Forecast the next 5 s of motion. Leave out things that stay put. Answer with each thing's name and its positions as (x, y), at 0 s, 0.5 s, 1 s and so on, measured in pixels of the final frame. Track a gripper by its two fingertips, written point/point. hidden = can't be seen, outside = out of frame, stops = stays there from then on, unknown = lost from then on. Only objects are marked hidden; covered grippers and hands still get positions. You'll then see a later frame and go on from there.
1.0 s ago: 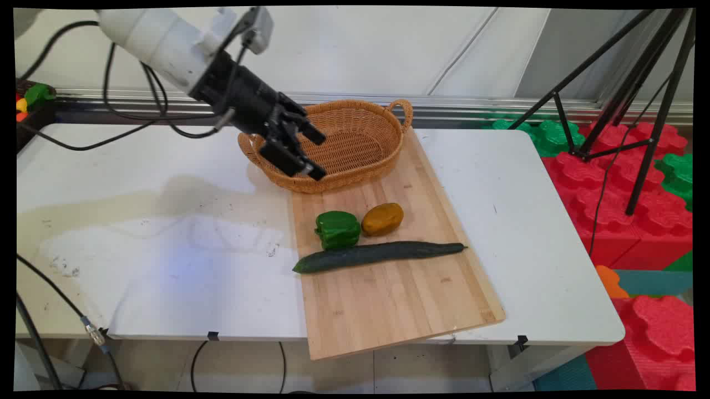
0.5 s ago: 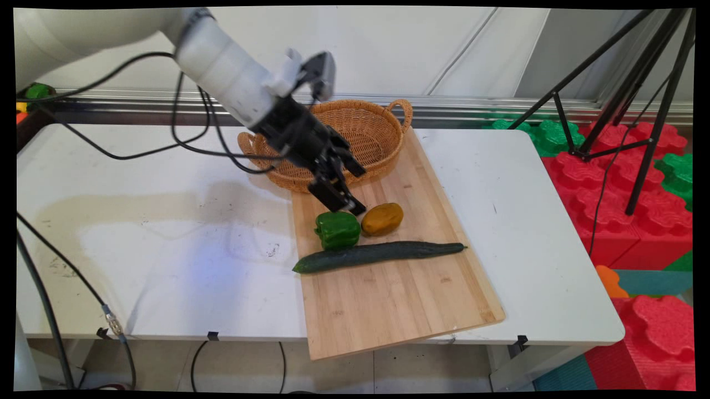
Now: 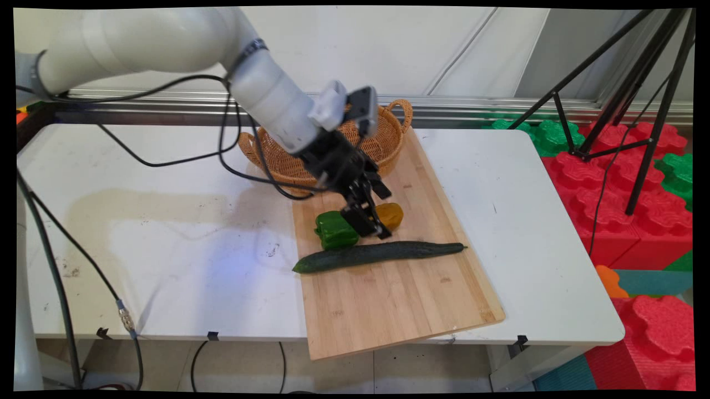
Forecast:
long dark green cucumber: (376, 254) (376, 254) (376, 254) (377, 254) (378, 255) (379, 254) (379, 248) (377, 231) (372, 211) (349, 173) (327, 138)
black robot gripper: (386, 235)/(387, 195) (401, 255)/(404, 215) (410, 272)/(415, 232) (409, 270)/(413, 238) (408, 269)/(411, 243) (408, 266)/(410, 246) (413, 256)/(413, 238) (413, 235)/(412, 217) (410, 211)/(409, 194) (384, 170)/(385, 154) (359, 134)/(360, 119)

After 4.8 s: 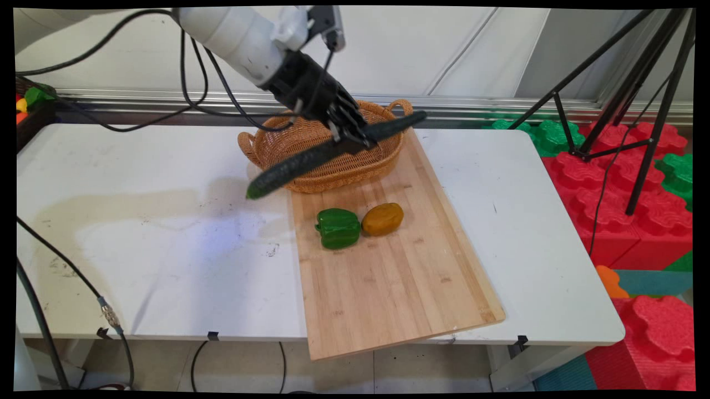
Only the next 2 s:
long dark green cucumber: (333, 150) (318, 121) (326, 111) (336, 114) (346, 134)
black robot gripper: (367, 145)/(368, 130) (346, 117)/(348, 103) (351, 108)/(353, 94) (358, 108)/(359, 90) (363, 119)/(362, 94)

